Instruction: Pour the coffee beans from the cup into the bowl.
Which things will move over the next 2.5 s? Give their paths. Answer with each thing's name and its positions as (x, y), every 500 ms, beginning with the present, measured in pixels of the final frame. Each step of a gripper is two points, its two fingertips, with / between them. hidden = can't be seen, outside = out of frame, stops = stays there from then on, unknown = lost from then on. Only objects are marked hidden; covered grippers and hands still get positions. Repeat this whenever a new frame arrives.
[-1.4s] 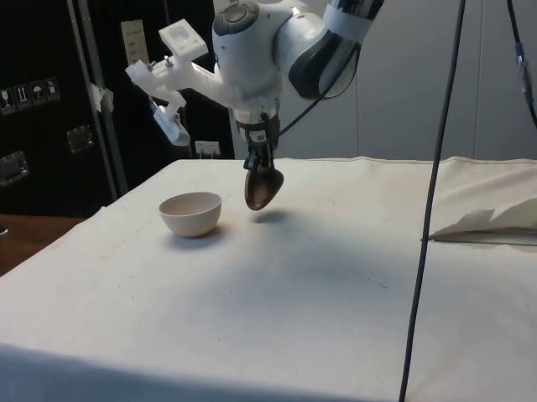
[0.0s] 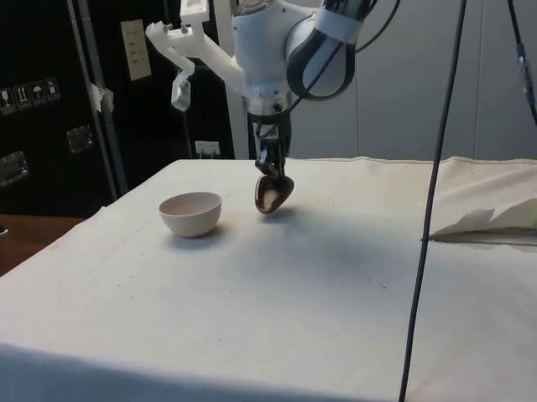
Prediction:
small brown cup: (274, 193) (274, 193) (275, 197) (276, 201) stops
robot gripper: (274, 186)/(279, 183) (275, 185)/(281, 182) (275, 190)/(281, 186) (276, 194)/(281, 191) (276, 199)/(280, 196) (270, 200)/(288, 192)

